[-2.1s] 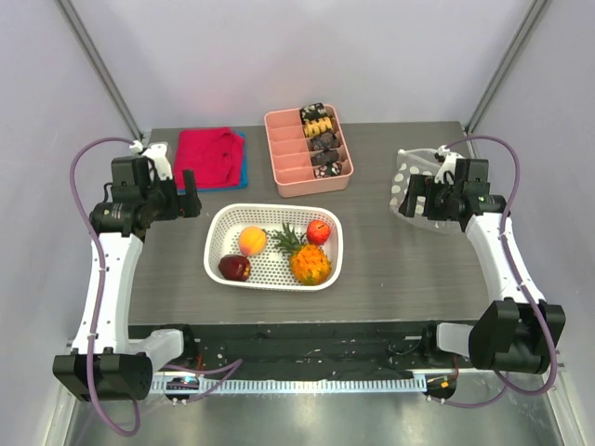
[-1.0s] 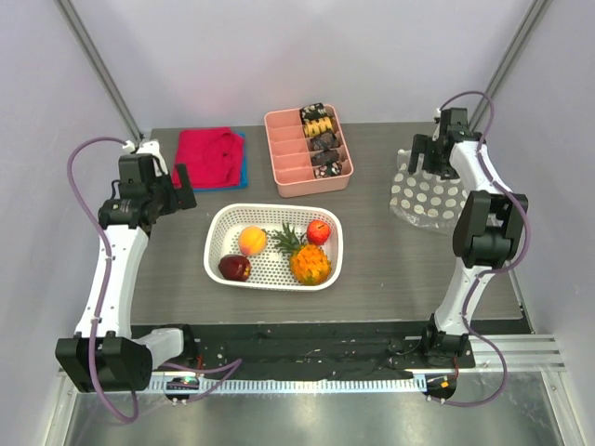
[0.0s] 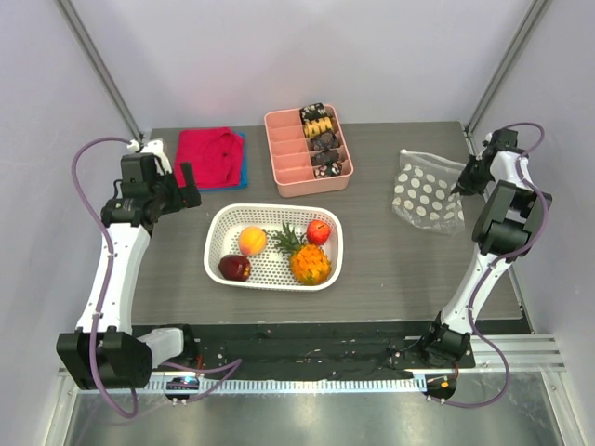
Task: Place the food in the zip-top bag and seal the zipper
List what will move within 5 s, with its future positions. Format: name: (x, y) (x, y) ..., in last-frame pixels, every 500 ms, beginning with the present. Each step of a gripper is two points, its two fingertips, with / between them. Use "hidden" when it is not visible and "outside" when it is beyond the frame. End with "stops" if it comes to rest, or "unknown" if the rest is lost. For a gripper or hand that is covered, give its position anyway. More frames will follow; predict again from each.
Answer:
clear polka-dot zip-top bag: (430, 191) (416, 182) (363, 210) (341, 216) (344, 199) (357, 195) (364, 196) (370, 201) (376, 207) (369, 209) (365, 208)
robot's left gripper: (165, 202)/(198, 195) (190, 181)/(221, 183) (255, 174)/(277, 186) (303, 203)/(309, 207) (317, 196)/(317, 196) (341, 194)/(341, 194) (345, 193)/(345, 193) (339, 195)/(339, 195) (303, 205)/(332, 200) (277, 238)/(306, 234) (277, 251)/(305, 236)
robot's right gripper: (453, 193)/(453, 193) (437, 163)/(437, 163) (381, 196)/(381, 196) (366, 203)/(366, 203) (383, 158)/(407, 150) (380, 172)/(399, 172) (361, 183)/(376, 182) (375, 189)/(375, 189) (385, 199)/(385, 199) (382, 201)/(382, 201) (380, 200)/(380, 200)

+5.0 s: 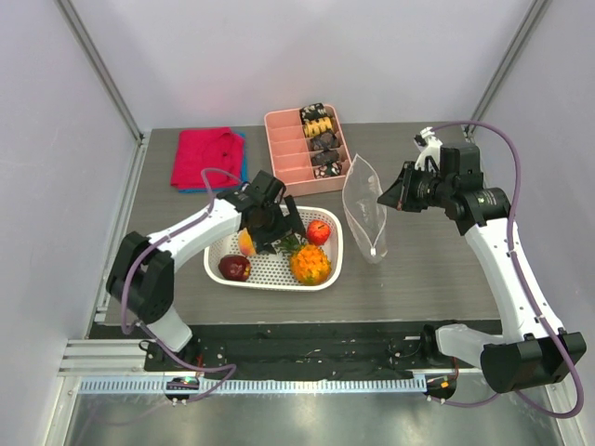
clear polka-dot zip-top bag: (365, 208) (363, 210) (361, 211) (357, 213) (354, 220) (354, 225) (362, 231) (360, 232) (357, 234) stops
toy pineapple: (305, 258) (305, 258) (307, 258) (303, 246) (297, 203) (330, 172) (330, 199) (344, 221) (354, 232) (361, 244) (367, 253)
robot's left gripper: (277, 251)/(305, 236) (282, 258)/(309, 242) (294, 247)/(305, 241) (299, 232)/(299, 232) (289, 193)/(289, 193) (317, 154)/(317, 154) (319, 197)/(319, 197) (347, 206)/(347, 206) (362, 226)/(363, 227) (336, 204)/(354, 213) (301, 191)/(327, 200)
robot's right gripper: (380, 200)/(380, 200) (378, 201)/(378, 201) (376, 201)/(376, 201) (372, 202)/(372, 202) (370, 207)/(370, 207) (367, 207)/(367, 207) (371, 207)/(371, 207) (366, 209)/(366, 209) (363, 211)/(363, 211) (365, 214)/(365, 214) (370, 214)/(370, 214)

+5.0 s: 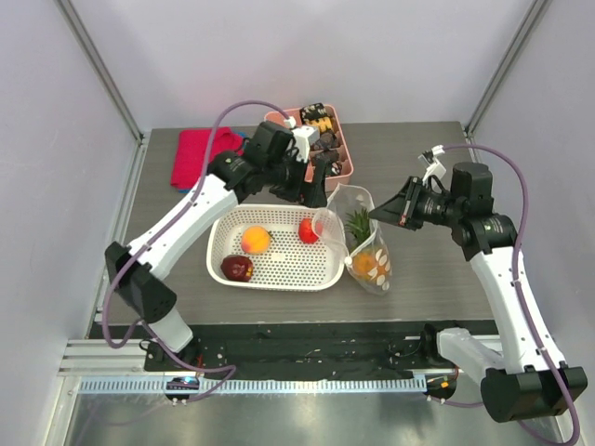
yellow-orange peach: (256, 240) (256, 240) (256, 240) (255, 241) (297, 226) (346, 207) (359, 210) (357, 216) stops
robot's left gripper: (300, 194)/(326, 203) (244, 213)/(273, 227) (238, 223)/(263, 241) (246, 234)/(267, 250) (262, 222)/(281, 234) (335, 188)/(352, 207) (340, 197)/(365, 217) (268, 202)/(293, 222) (227, 243)/(247, 267) (228, 250)/(240, 276) (238, 248)/(248, 269)
robot's right gripper: (371, 214)/(371, 214) (381, 222)/(381, 222) stops

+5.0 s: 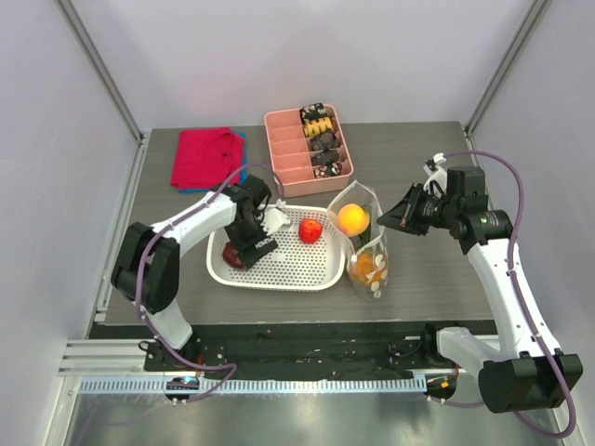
dark red apple: (238, 256) (312, 212) (351, 210) (359, 231) (366, 247) (368, 259) stops
bright red apple: (311, 230) (311, 230) (311, 230) (311, 230) (311, 230) (311, 230) (312, 232) (315, 233) (318, 226) (345, 200) (371, 229)
robot's left gripper: (239, 246)/(250, 267) (308, 177)/(323, 199) (362, 199)/(380, 209) (351, 221)/(375, 229) (290, 197)/(316, 210) (290, 228)/(316, 236) (300, 229)/(324, 237) (303, 229)/(324, 235) (308, 227)/(324, 233) (335, 169)/(351, 178) (362, 230)/(377, 240)

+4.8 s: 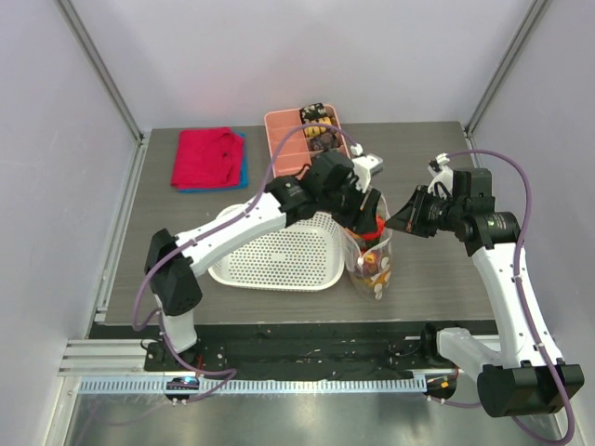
clear polka-dot zip-top bag: (366, 241) (367, 243) (365, 243) (364, 242) (365, 242) (378, 248) (376, 247) (376, 223) (377, 218) (377, 224) (379, 229)
toy pineapple: (371, 258) (372, 260) (371, 260) (371, 260) (372, 260) (378, 272) (374, 270) (384, 239) (388, 236) (389, 244) (391, 248)
yellow-orange peach: (359, 223) (359, 224) (358, 223) (358, 222) (359, 223) (357, 237) (354, 233) (356, 227) (358, 231) (360, 239) (360, 243)
dark red apple: (368, 260) (367, 264) (366, 265) (366, 265) (368, 265) (389, 262) (387, 251) (385, 219) (388, 217) (389, 225) (390, 231)
bright red apple: (371, 227) (372, 234) (371, 237) (371, 238) (372, 239) (381, 237) (381, 232) (374, 209) (372, 205) (371, 211) (372, 216)
robot's left gripper: (361, 218)/(376, 228) (354, 232)/(375, 247) (347, 206)/(368, 233) (327, 217)/(326, 254) (344, 223)/(336, 250) (368, 243)/(368, 243) (370, 225)/(370, 226) (374, 211)/(374, 211) (368, 233)/(368, 233) (373, 238)/(373, 238) (374, 247)/(374, 247)
robot's right gripper: (388, 224)/(388, 224) (388, 225)/(388, 225) (387, 226)/(387, 226) (384, 228)/(385, 228) (386, 226)/(386, 226) (377, 205)/(391, 204) (413, 226)/(438, 215) (415, 229)/(431, 219) (409, 236)/(423, 219) (403, 231)/(413, 213) (399, 231)/(408, 214)

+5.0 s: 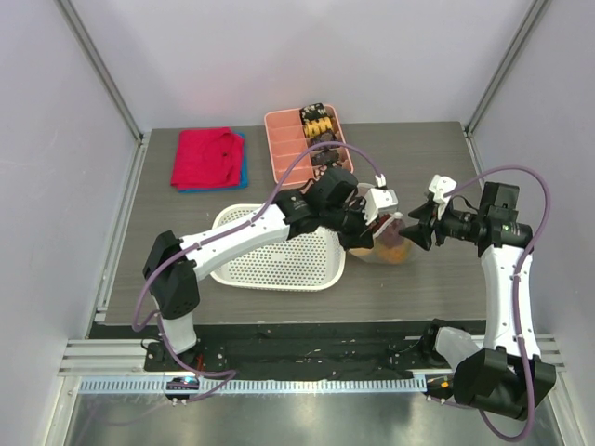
dark red apple: (390, 231) (390, 234) (390, 239) (390, 243) stops
robot's left gripper: (374, 246)/(374, 246) (373, 249)/(373, 249) (356, 229)/(363, 249) (384, 204)/(388, 229) (397, 218)/(396, 239) (398, 224)/(397, 236) (397, 232)/(396, 233) stops
robot's right gripper: (399, 231)/(408, 214) (395, 227)/(397, 222) (398, 226)/(398, 226) (398, 228)/(398, 228) (398, 233)/(398, 232) (397, 236)/(397, 235) (397, 236)/(397, 236) (398, 238)/(398, 238) (394, 247)/(400, 227) (396, 235)/(399, 225) (398, 230)/(398, 230)

